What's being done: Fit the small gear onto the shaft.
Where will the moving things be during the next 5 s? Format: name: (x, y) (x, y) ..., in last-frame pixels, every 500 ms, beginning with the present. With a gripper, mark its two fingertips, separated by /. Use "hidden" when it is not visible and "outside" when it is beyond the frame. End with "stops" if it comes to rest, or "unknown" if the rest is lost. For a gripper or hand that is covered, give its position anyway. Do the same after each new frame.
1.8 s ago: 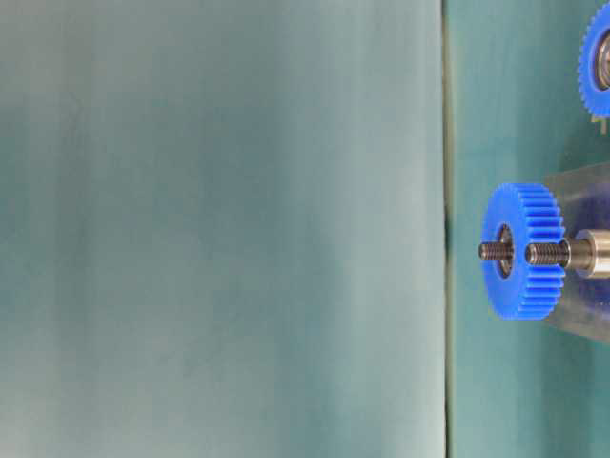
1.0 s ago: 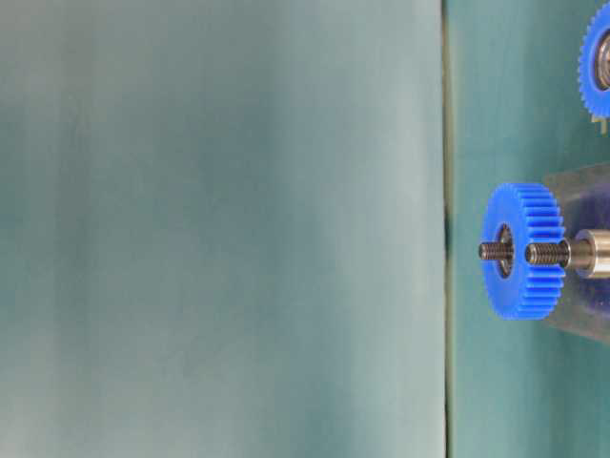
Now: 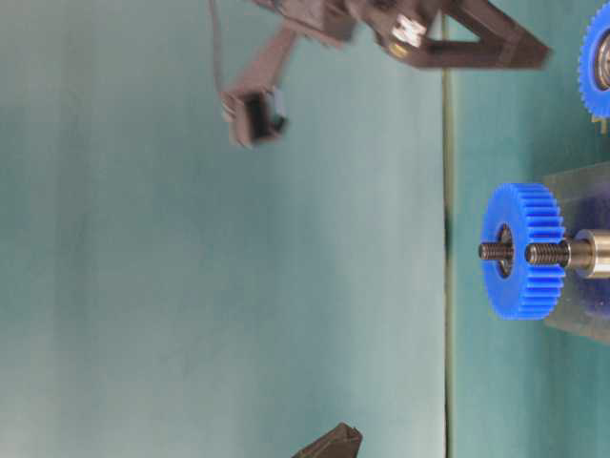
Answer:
small blue gear: (606, 60) (606, 60) (606, 60) (606, 60) (532, 103) (486, 202) (500, 250) (519, 252) (539, 253) (552, 253) (551, 253)
right gripper: (549, 57)/(545, 52) (583, 58)/(580, 52) (608, 60)/(608, 52) (608, 65)/(608, 52) (522, 103)/(520, 95) (468, 199)/(465, 194) (483, 246)/(480, 241) (504, 248)/(500, 242) (521, 250)/(517, 244) (510, 262)/(505, 255) (491, 278)/(488, 271)
left gripper: (360, 437)/(349, 427) (361, 438)/(349, 427) (361, 438)/(350, 427) (360, 438)/(349, 427) (360, 438)/(349, 427) (365, 441)/(354, 430) (369, 445)/(358, 434) (370, 446)/(359, 436) (371, 448)/(359, 437) (369, 448)/(357, 438) (366, 449)/(354, 439)

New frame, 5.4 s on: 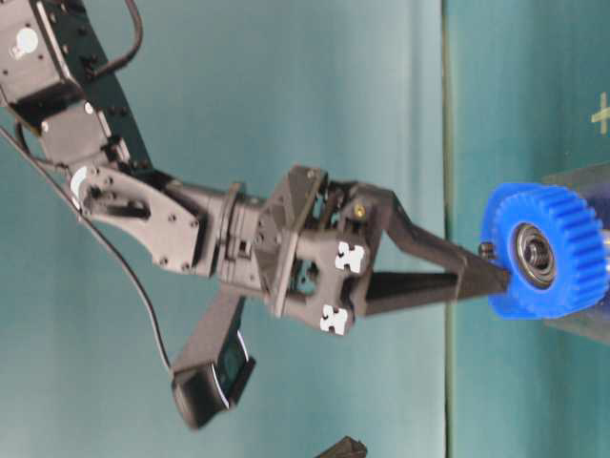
right gripper: (509, 282)/(506, 276) (537, 167)/(534, 162) (508, 272)/(505, 267) (527, 214)/(524, 209) (532, 208)/(529, 203) (537, 202)/(533, 198) (505, 187)/(504, 182) (450, 167)/(453, 159) (407, 151)/(414, 141) (412, 152)/(420, 142) (427, 148)/(436, 137)

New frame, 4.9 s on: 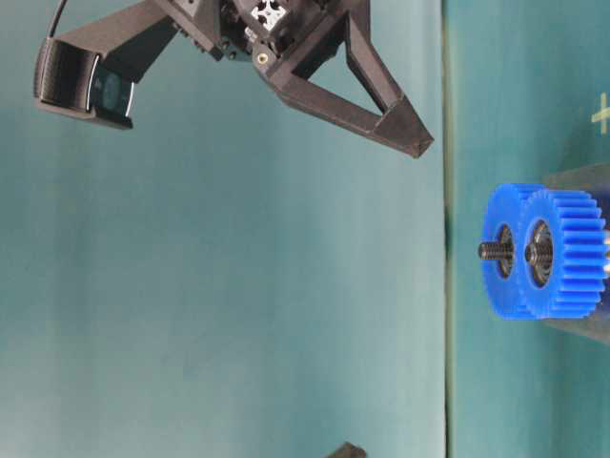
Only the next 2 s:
right gripper: (423, 151)/(432, 140) (433, 143)/(443, 132) (437, 140)/(448, 128) (440, 138)/(449, 126) (434, 143)/(443, 132)
left gripper: (365, 454)/(353, 444) (362, 454)/(349, 444) (367, 456)/(354, 448) (363, 456)/(350, 448) (346, 453)/(334, 444)

